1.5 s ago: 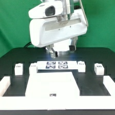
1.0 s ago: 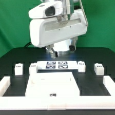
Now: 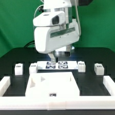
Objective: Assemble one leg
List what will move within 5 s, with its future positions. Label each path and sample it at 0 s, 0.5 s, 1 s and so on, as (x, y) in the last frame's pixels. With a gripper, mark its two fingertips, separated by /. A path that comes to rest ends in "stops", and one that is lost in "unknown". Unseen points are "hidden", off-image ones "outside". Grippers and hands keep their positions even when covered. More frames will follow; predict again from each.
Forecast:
white square tabletop: (52, 85) (52, 85) (52, 85) (52, 85) (52, 85) (52, 84) (58, 85) (75, 86) (85, 88) stops
gripper: (57, 64)/(65, 58) (55, 65)/(61, 59) (50, 74)/(50, 67) (51, 80)/(51, 72) (51, 77)/(51, 74) (51, 76)/(51, 76) (56, 75)/(56, 74) (70, 77)/(70, 77) (79, 79)/(79, 78) (80, 82)/(77, 75) (80, 83)/(77, 75)

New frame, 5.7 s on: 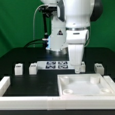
white table leg with tags: (99, 69) (99, 69) (99, 69) (99, 69) (99, 69) (99, 69) (99, 69) (99, 69) (101, 69) (99, 66) (94, 53)
gripper: (78, 69)/(81, 63) (77, 67)/(86, 62) (78, 65)/(92, 62) (92, 62)/(107, 60) (91, 60)/(106, 59) (92, 62)/(107, 60) (93, 67)/(107, 66) (95, 68)/(105, 67) (97, 68)/(103, 67) (95, 63)/(101, 63) (91, 52)/(98, 52)

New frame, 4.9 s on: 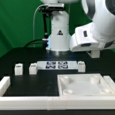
white table leg with tags: (94, 53) (96, 55) (94, 54) (97, 59) (99, 64) (102, 68) (104, 73) (107, 76) (107, 77) (106, 78) (105, 79)
gripper: (91, 52)/(98, 51) (92, 55)/(100, 54) (90, 54)/(98, 53) (95, 55)/(104, 53) (97, 61)/(106, 60) (97, 68)/(106, 67) (99, 72)/(108, 71) (102, 75)/(111, 73) (100, 79)/(109, 77) (95, 80)/(114, 77) (95, 80)/(114, 77)

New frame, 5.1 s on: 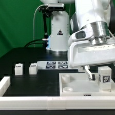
gripper: (95, 80)/(114, 77) (93, 79)/(113, 76) (94, 79)/(114, 75) (99, 79)/(110, 77) (100, 78)/(109, 77) (100, 77)/(109, 79) (105, 77)/(110, 80) (102, 76)/outside (99, 80)/outside (98, 82)/outside (100, 82)/(109, 81)

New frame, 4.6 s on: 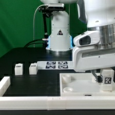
gripper: (99, 82)/outside (100, 82)/(109, 81) (101, 81)/(109, 82) (104, 81)/(109, 83) (101, 78)/outside (98, 80)/outside (94, 82)/(114, 79) (100, 82)/(109, 80) (100, 81)/(109, 81) (102, 80)/(108, 82) (100, 79)/(112, 83)

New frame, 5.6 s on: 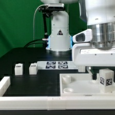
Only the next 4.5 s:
gripper: (96, 80)/outside (94, 81)/outside (100, 81)/(109, 80) (100, 80)/(110, 80) (104, 79)/(110, 81) (102, 78)/(112, 82) (99, 78)/outside (94, 80)/outside (96, 81)/(113, 79) (99, 80)/(109, 80)

